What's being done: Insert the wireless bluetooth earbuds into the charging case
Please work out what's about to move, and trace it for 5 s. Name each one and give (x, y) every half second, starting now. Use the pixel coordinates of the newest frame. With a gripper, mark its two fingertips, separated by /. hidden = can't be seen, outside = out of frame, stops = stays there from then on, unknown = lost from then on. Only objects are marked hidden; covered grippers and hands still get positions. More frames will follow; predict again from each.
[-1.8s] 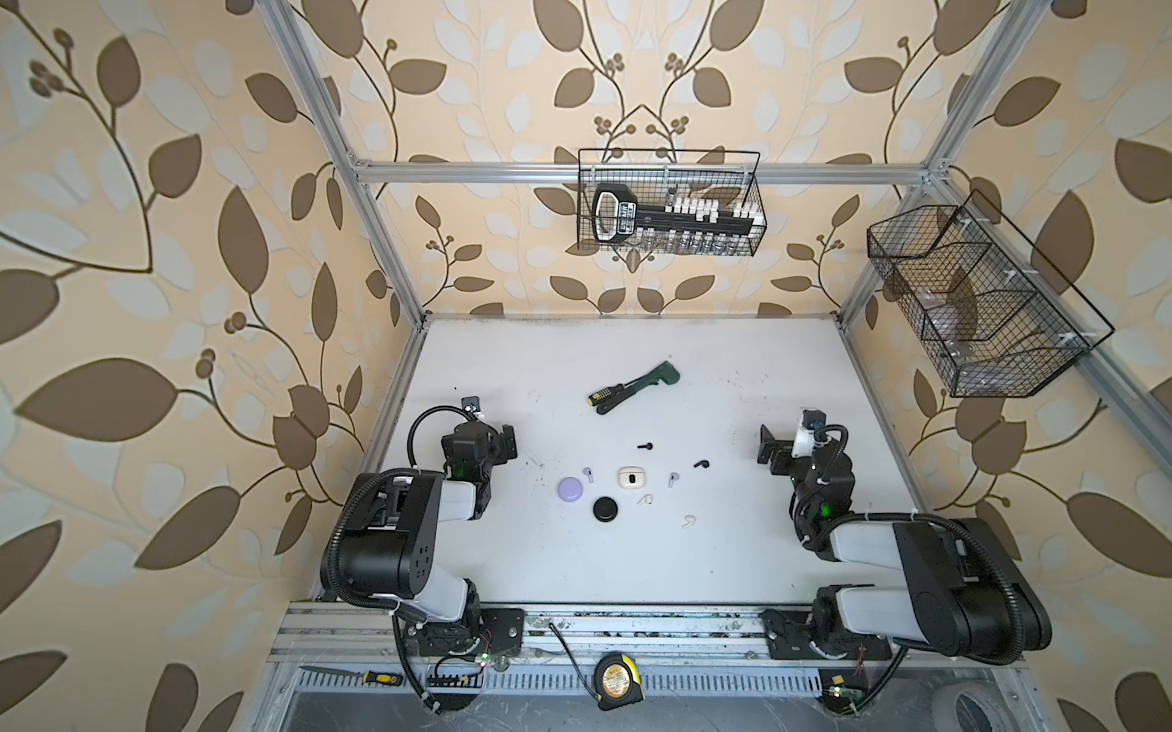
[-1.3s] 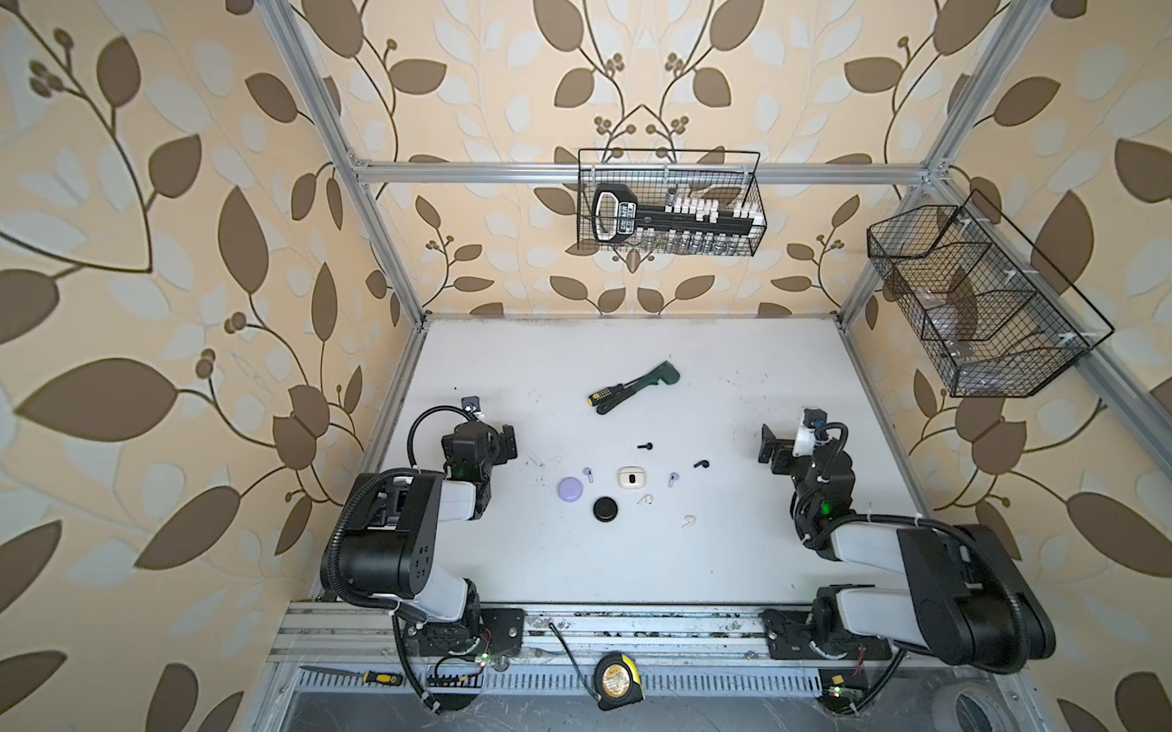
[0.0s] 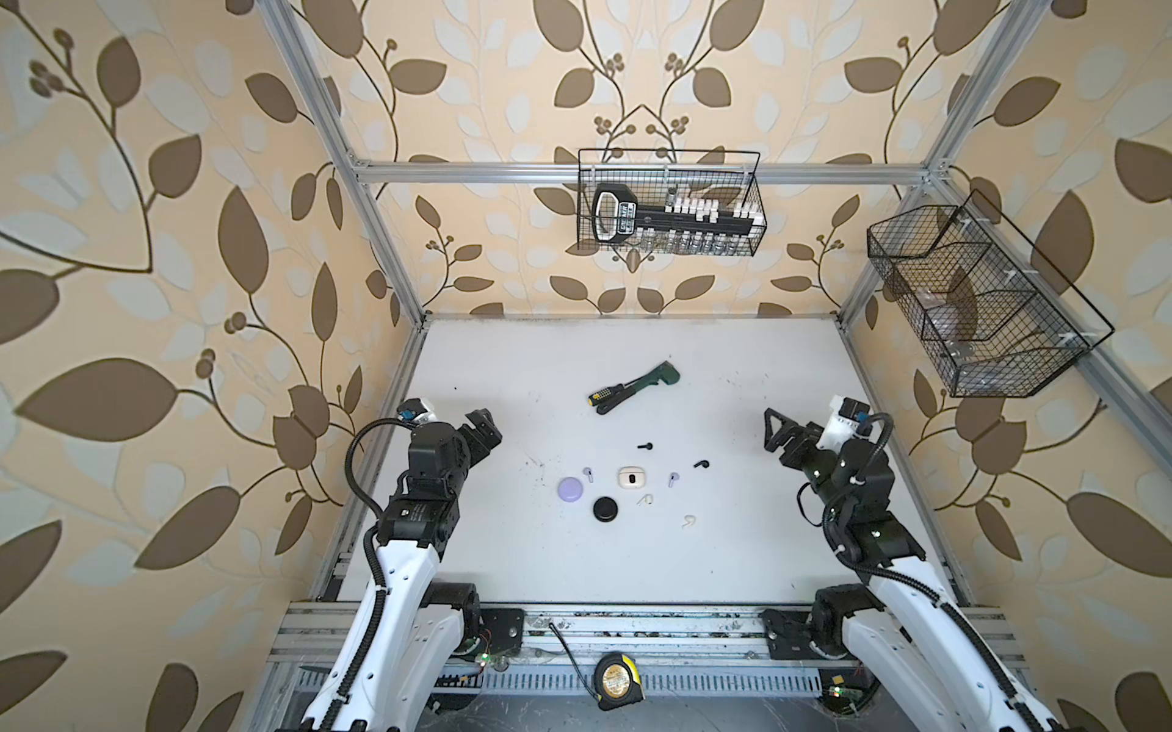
white charging case: (632, 478) (632, 478) (632, 478) hidden hidden (630, 478) (628, 479) (628, 479) (626, 446) (624, 412) (647, 425)
robot's left gripper: (448, 440)/(486, 412) (451, 486)/(491, 459) (462, 482)/(500, 456) (461, 481)/(500, 456) (461, 481)/(499, 455) (461, 481)/(500, 455) (461, 481)/(500, 455) (461, 481)/(500, 455) (473, 470)/(508, 442) (496, 416)/(531, 400) (549, 422)/(575, 427)
robot's right gripper: (769, 411)/(807, 425) (691, 462)/(727, 457) (646, 467)/(679, 454) (621, 475)/(651, 460) (610, 478)/(636, 463) (620, 495)/(640, 482) (621, 495)/(641, 482) (622, 488)/(638, 477) (628, 467)/(643, 456) (619, 421)/(632, 408) (638, 439)/(653, 420)

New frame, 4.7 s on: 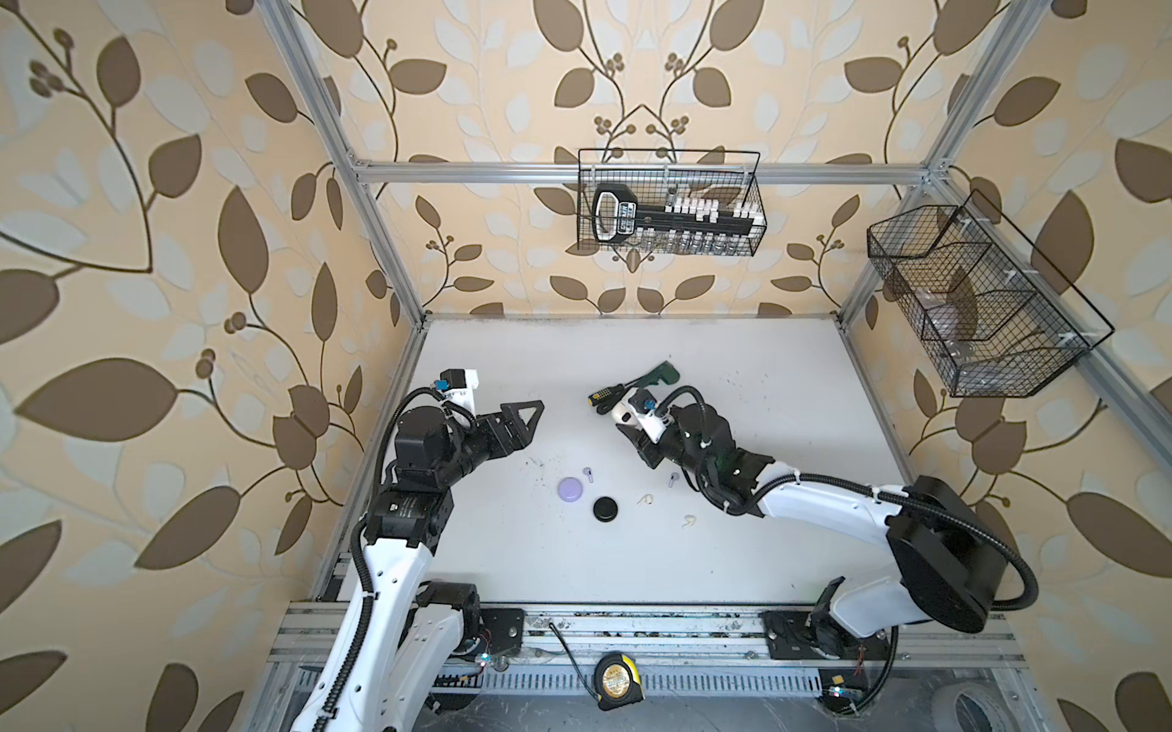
white charging case: (624, 415) (653, 431) (645, 449) (637, 454) stops
robot's left gripper: (507, 414)/(540, 404) (570, 432)/(592, 442) (611, 454)/(628, 473) (616, 450)/(632, 467) (620, 442)/(634, 456) (625, 446)/(637, 459) (630, 449)/(641, 462) (635, 454)/(643, 465) (638, 459)/(643, 466) stops
robot's right gripper: (618, 424)/(631, 409) (647, 444)/(662, 426) (640, 462)/(654, 442) (628, 468)/(642, 447) stops

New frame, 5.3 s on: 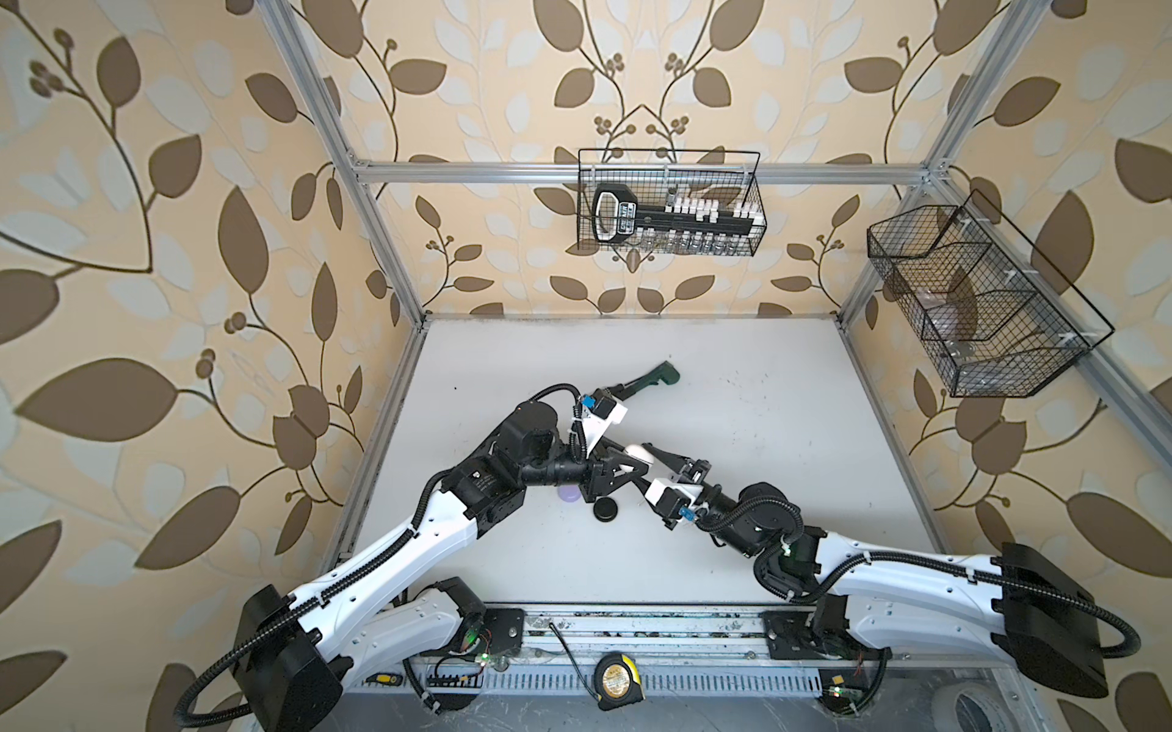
white charging case: (637, 456) (636, 465) (623, 494) (623, 497) (623, 496) (623, 494) (624, 488) (626, 481) (624, 483) (627, 448) (634, 435)
robot's left gripper: (642, 461)/(647, 469) (637, 464)/(643, 473) (628, 490)/(631, 504) (629, 494)/(631, 508) (630, 496)/(632, 510) (629, 493)/(631, 507) (630, 497)/(632, 511) (633, 482)/(635, 496) (630, 480)/(633, 495) (628, 458)/(633, 470) (646, 431)/(649, 440)
robot's right gripper: (628, 470)/(641, 449) (634, 485)/(653, 452) (654, 490)/(676, 453) (641, 502)/(658, 466) (634, 507)/(648, 473) (629, 502)/(641, 473) (636, 484)/(649, 460) (639, 466)/(659, 438) (711, 411)/(750, 421) (737, 448)/(777, 466) (684, 476)/(709, 461)

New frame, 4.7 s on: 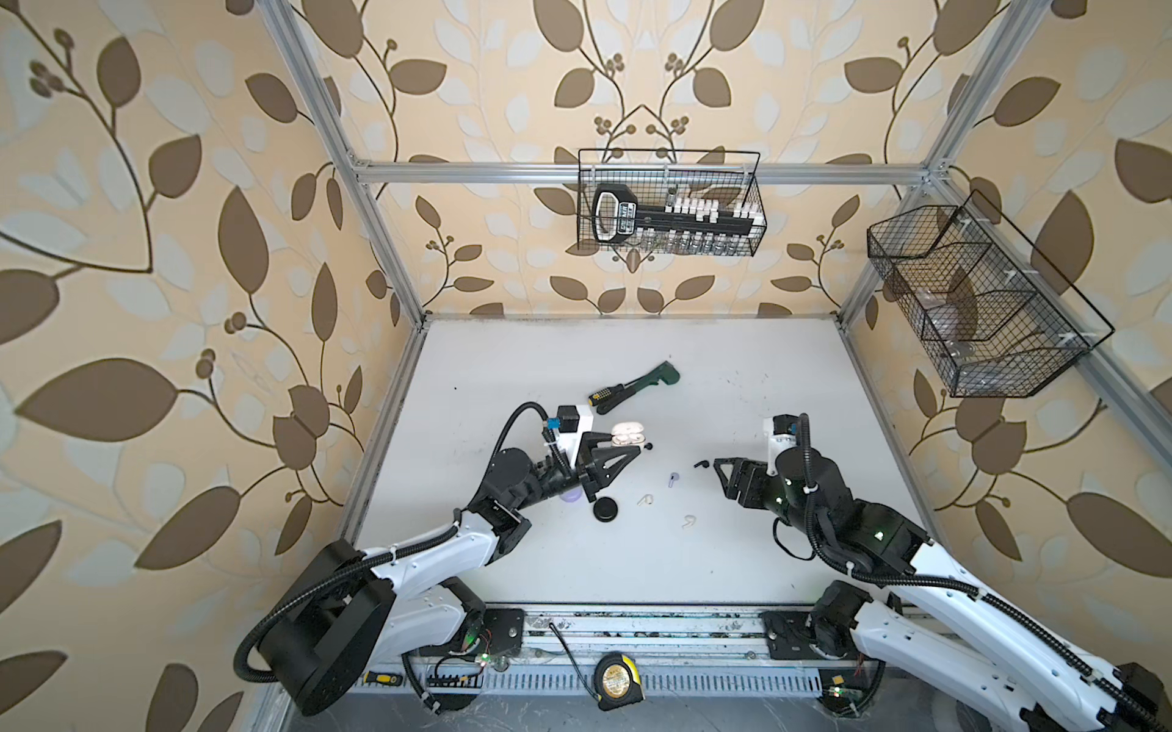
white charging case: (628, 434) (637, 435) (640, 444) (641, 447) (638, 440) (631, 430) (615, 420) (586, 403) stops
robot's left gripper: (633, 439)/(638, 448) (646, 438)/(648, 448) (648, 451)/(650, 461) (650, 457)/(651, 467) (648, 447)/(650, 458) (635, 434)/(641, 443) (615, 422)/(623, 428) (591, 408)/(599, 413) stops
robot's right gripper: (716, 463)/(748, 468) (669, 447)/(691, 433) (656, 442)/(679, 430) (657, 440)/(680, 429) (664, 437)/(689, 426) (691, 471)/(718, 465) (679, 505)/(705, 500) (649, 501)/(667, 496) (651, 506)/(664, 502) (653, 501)/(664, 497) (638, 487)/(657, 482)

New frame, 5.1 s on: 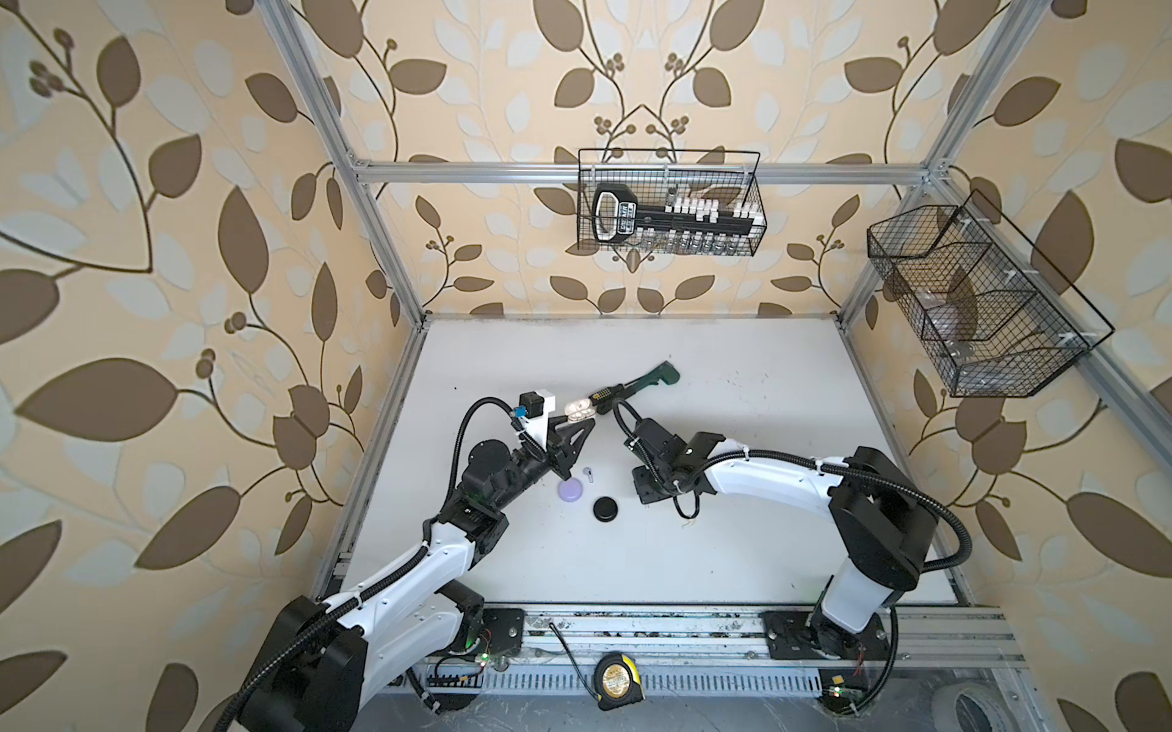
white charging case: (579, 410) (577, 410) (575, 410) (575, 410) (576, 412) (580, 418) (600, 428) (622, 438) (635, 441) (649, 445) (656, 447)
robot's left gripper: (584, 415)/(592, 420) (582, 416)/(590, 421) (581, 416)/(589, 422) (580, 416)/(589, 422) (580, 416)/(588, 422) (583, 420)/(591, 426) (594, 429)/(602, 436) (626, 441)/(633, 450) (639, 444)/(645, 453) (652, 450)/(658, 460) (665, 449)/(671, 460)
robot's right gripper: (639, 489)/(658, 483) (642, 500)/(661, 493) (643, 500)/(659, 495) (643, 501)/(654, 497) (643, 498)/(650, 496) (650, 499)/(656, 498) (660, 489)/(665, 489) (674, 471)/(679, 472) (680, 457)/(685, 458) (679, 444)/(684, 445) (665, 441)/(670, 442)

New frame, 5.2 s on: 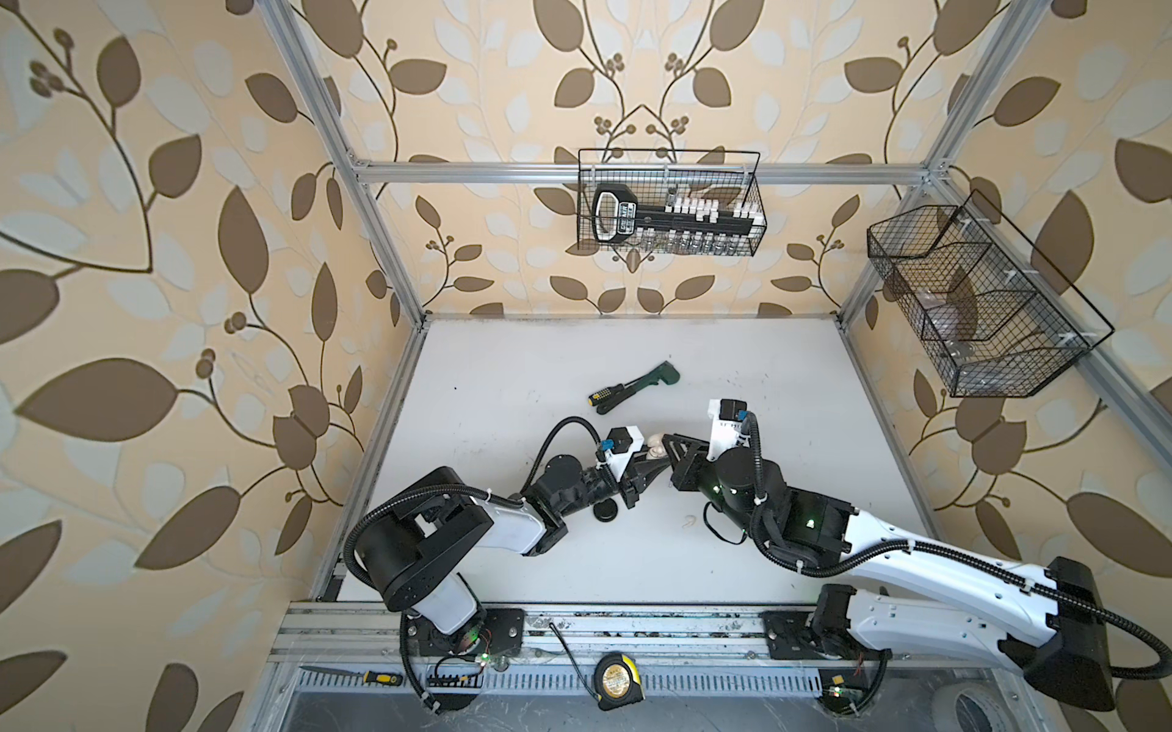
robot's right gripper: (666, 438)/(671, 439) (663, 434)/(668, 435) (660, 434)/(665, 435) (656, 435)/(661, 435) (651, 437)/(656, 438) (647, 443)/(655, 444) (643, 447)/(655, 448) (640, 447)/(657, 448) (651, 451)/(670, 450) (654, 449)/(668, 448) (664, 453)/(678, 452)

